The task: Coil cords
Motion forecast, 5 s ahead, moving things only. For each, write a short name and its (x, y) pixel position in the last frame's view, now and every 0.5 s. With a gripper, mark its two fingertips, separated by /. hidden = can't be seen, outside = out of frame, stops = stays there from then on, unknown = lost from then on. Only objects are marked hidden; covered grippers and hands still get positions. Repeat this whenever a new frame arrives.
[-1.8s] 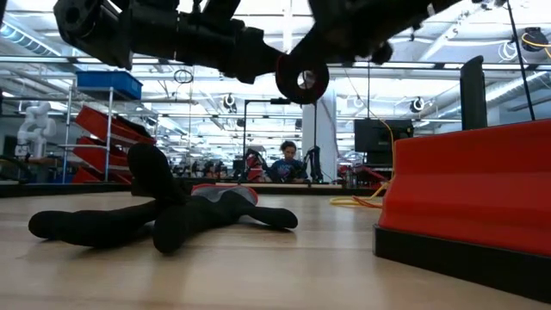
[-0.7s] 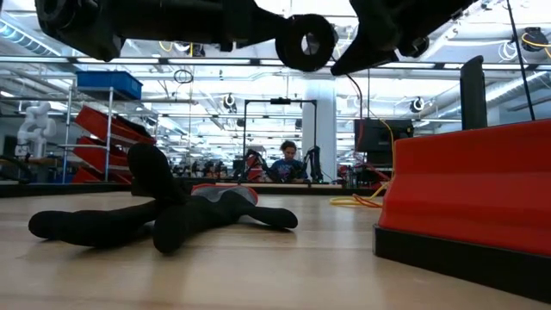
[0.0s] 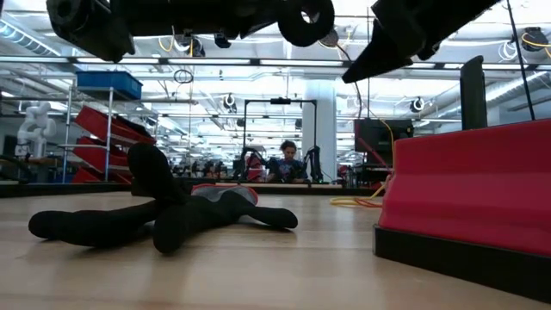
black spool: (306, 19) (307, 13) (307, 13) (302, 32) (300, 56) (293, 85) (290, 95) (290, 90) (290, 86) (291, 82) (292, 77)
red cord: (359, 126) (355, 128) (355, 133) (328, 152) (313, 162) (317, 163) (319, 167) (319, 173) (319, 179) stops
robot's left gripper: (293, 8)/(293, 8) (293, 2)/(293, 2) (293, 2)/(293, 2) (292, 14)/(292, 14) (293, 43)/(293, 43) (290, 68)/(290, 68) (282, 87)/(282, 87) (281, 81)/(281, 81) (282, 74)/(282, 74) (285, 57)/(285, 57) (285, 56)/(285, 56)
robot's right gripper: (347, 79)/(348, 79) (354, 108)/(355, 108) (348, 103)/(349, 103) (304, 124)/(305, 124) (278, 105)/(278, 105) (279, 95)/(279, 95) (309, 81)/(309, 81) (336, 96)/(337, 95) (328, 169)/(336, 166) (311, 151)/(318, 152) (306, 142)/(313, 143)

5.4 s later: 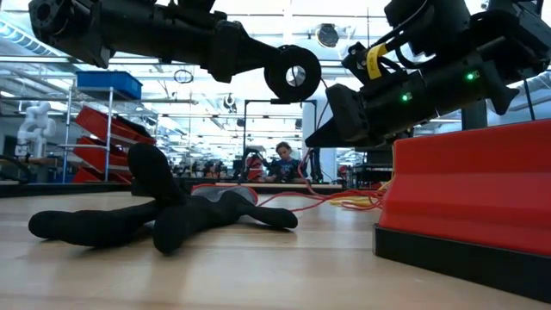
black spool: (293, 74) (296, 44) (294, 56) (292, 67) (291, 83) (288, 93) (282, 85) (281, 65) (276, 29) (275, 27) (262, 10)
red cord: (319, 180) (313, 174) (314, 164) (312, 161) (309, 157) (307, 155) (307, 153) (312, 152) (315, 143) (314, 141) (306, 139)
robot's left gripper: (285, 55)/(285, 55) (285, 30)/(285, 30) (285, 42)/(285, 42) (284, 51)/(284, 51) (284, 61)/(284, 61) (282, 79)/(282, 79) (277, 67)/(277, 67) (275, 44)/(275, 44) (269, 13)/(269, 13) (268, 11)/(268, 11) outside
robot's right gripper: (309, 143)/(311, 143) (304, 136)/(304, 136) (275, 108)/(275, 108) (267, 99)/(267, 99) (262, 78)/(262, 78) (263, 65)/(263, 65) (291, 68)/(291, 68) (323, 73)/(323, 73) (325, 79)/(325, 79) (323, 136)/(324, 136) (331, 167)/(331, 167)

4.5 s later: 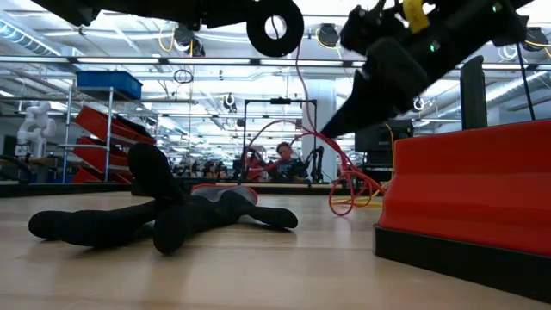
black spool: (275, 27) (262, 10) (256, 2) (255, 4) stops
red cord: (314, 141) (306, 139) (296, 140) (289, 142) (288, 143) (286, 142) (289, 144) (288, 145) (325, 149) (366, 121) (407, 85)
robot's left gripper: (268, 11)/(268, 11) outside outside outside outside outside outside stops
robot's right gripper: (323, 136)/(324, 136) (331, 167)/(331, 167) (371, 182)/(371, 182) (341, 157)/(342, 153) (311, 154)/(314, 152) (304, 151)/(304, 151) (323, 171)/(322, 169) (312, 160)/(312, 159) (365, 200)/(365, 200) (504, 220)/(504, 220) outside

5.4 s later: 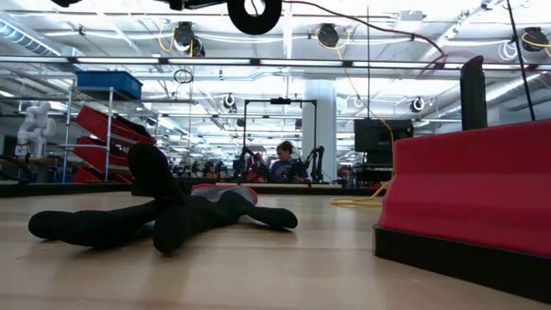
red cord: (439, 55) (426, 27) (368, 105) (345, 127) (332, 129) (332, 129) (331, 129) (345, 101) (363, 77) (361, 82) (337, 107)
robot's right gripper: outside outside outside outside (392, 137)/(391, 143) (337, 134)/(340, 142) (337, 181)/(339, 184) (406, 222)/(406, 222) (521, 184)/(521, 184) outside (504, 159)/(494, 168)

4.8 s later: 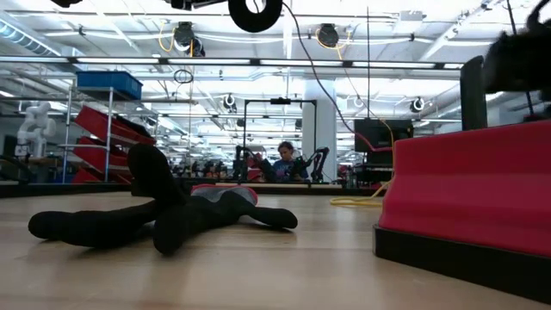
black spool: (256, 6) (263, 11) (276, 22) (285, 24) (287, 25) (287, 22) (288, 35) (290, 52) (292, 70) stops
red cord: (337, 107) (338, 106) (339, 105) (345, 105) (347, 109) (347, 110) (338, 119) (326, 130) (314, 141) (310, 149) (327, 151)
robot's left gripper: outside outside (265, 9)/(265, 9) (277, 14)/(277, 14) (277, 15)/(277, 15) (277, 15)/(277, 15) (285, 21)/(285, 21) (287, 51)/(287, 51) (285, 55)/(285, 55) stops
robot's right gripper: outside (414, 97)/(411, 104) (345, 54)/(347, 57) (347, 101)/(350, 102) (347, 125)/(351, 125) (349, 125)/(350, 125) (306, 118)/(306, 118) (280, 100)/(280, 100) (276, 89)/(276, 89) (288, 117)/(288, 117) (320, 129)/(320, 129)

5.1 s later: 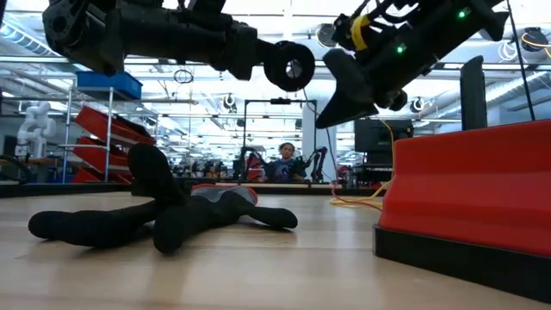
black spool: (289, 66) (288, 60) (289, 71) (290, 74) (291, 75) (291, 76) (291, 78) (291, 82) (291, 86) stops
red cord: (331, 151) (321, 150) (318, 138) (325, 123) (336, 121) (348, 120) (348, 122) (330, 130) (318, 132) (335, 109) (355, 88)
robot's left gripper: (281, 51)/(281, 51) (279, 42)/(279, 42) (281, 58)/(281, 58) (283, 64)/(283, 64) (285, 74)/(285, 74) (284, 70)/(284, 70) (283, 57)/(283, 57) (283, 61)/(283, 61) (283, 71)/(283, 71) stops
robot's right gripper: (319, 125)/(319, 125) (294, 101)/(294, 101) (281, 81)/(281, 81) (265, 53)/(265, 53) (295, 53)/(295, 53) (340, 68)/(340, 68) (333, 99)/(333, 99) (298, 111)/(298, 111) (267, 65)/(267, 65) (294, 58)/(294, 58) (340, 57)/(340, 57)

